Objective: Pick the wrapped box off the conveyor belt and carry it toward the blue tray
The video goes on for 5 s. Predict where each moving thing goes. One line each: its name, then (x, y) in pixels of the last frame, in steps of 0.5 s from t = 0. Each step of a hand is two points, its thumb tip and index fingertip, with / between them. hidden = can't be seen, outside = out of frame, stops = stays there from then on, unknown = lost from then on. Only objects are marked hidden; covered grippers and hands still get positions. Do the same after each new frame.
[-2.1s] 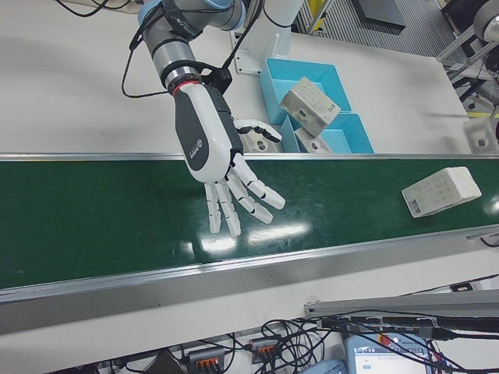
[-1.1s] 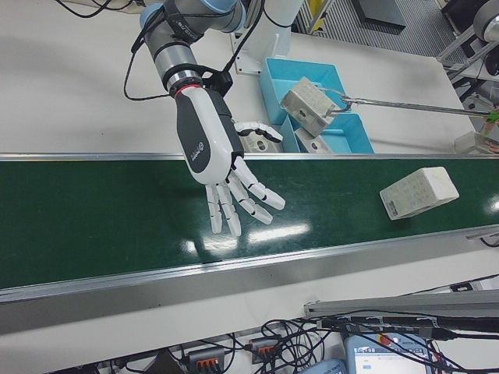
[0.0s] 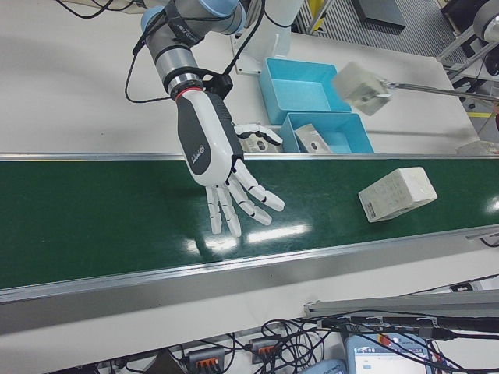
white wrapped box: (398, 194) (386, 195) (374, 195) (361, 196) (348, 196) (337, 195) (329, 193) (320, 191) (333, 172) (349, 144) (362, 111)
white printed box: (362, 89) (400, 103) (439, 118) (452, 129) (459, 139) (466, 142) (475, 140) (483, 138) stops
metal reacher with green handle: (438, 90) (445, 101) (451, 112) (445, 112) (436, 109) stops
white five-fingered robot hand: (281, 143)/(282, 207) (286, 144)/(287, 215) (291, 145)/(292, 222) (302, 150)/(304, 227) (313, 155)/(318, 231) (320, 158)/(326, 228) (323, 160)/(329, 221) (326, 161)/(332, 214) (339, 138)/(345, 194) (353, 108)/(362, 171) (364, 77)/(380, 145)

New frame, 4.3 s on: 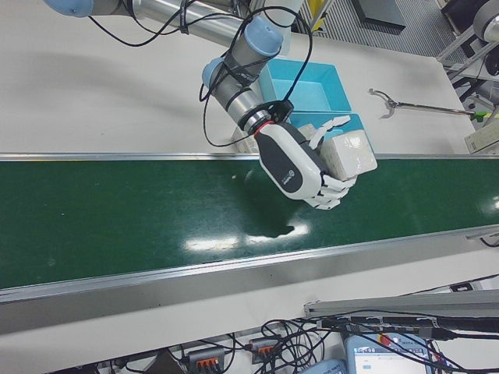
white wrapped box: (345, 157) (357, 123) (370, 89) (370, 84) (350, 122) (346, 131) stops
white five-fingered robot hand: (349, 118)/(355, 180) (360, 88)/(374, 154) (372, 58)/(392, 129) (377, 41)/(404, 109) (372, 44)/(404, 99) (358, 59)/(387, 118) (342, 77)/(365, 144) (328, 91)/(347, 167) (330, 89)/(346, 171) (331, 89)/(346, 177) (332, 89)/(346, 183)

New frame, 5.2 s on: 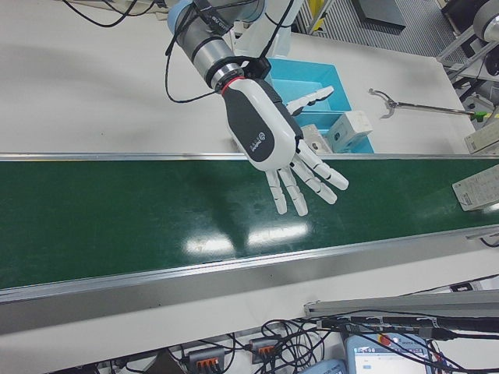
large white wrapped box: (483, 188) (478, 187) (473, 187) (467, 187) (460, 187) (453, 188) (444, 188) (435, 189) (426, 189) (416, 190) (403, 191)
white five-fingered robot hand: (332, 90)/(346, 186) (339, 93)/(357, 186) (346, 95)/(368, 186) (344, 104)/(364, 190) (335, 118)/(352, 196) (327, 131)/(339, 202) stops

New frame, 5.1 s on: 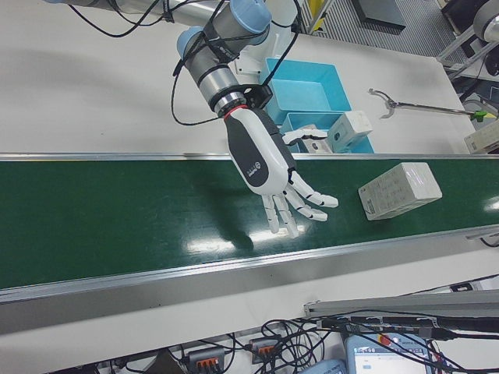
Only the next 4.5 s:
large white wrapped box: (400, 191) (389, 191) (378, 192) (367, 192) (357, 192) (347, 191) (348, 172) (369, 122) (391, 73) (381, 33)
white five-fingered robot hand: (326, 135)/(337, 203) (327, 138)/(338, 209) (329, 140)/(340, 215) (331, 148)/(343, 221) (335, 153)/(347, 222) (340, 155)/(351, 215) (348, 141)/(362, 194) (361, 98)/(385, 148) (374, 56)/(408, 103) (364, 17)/(403, 58)

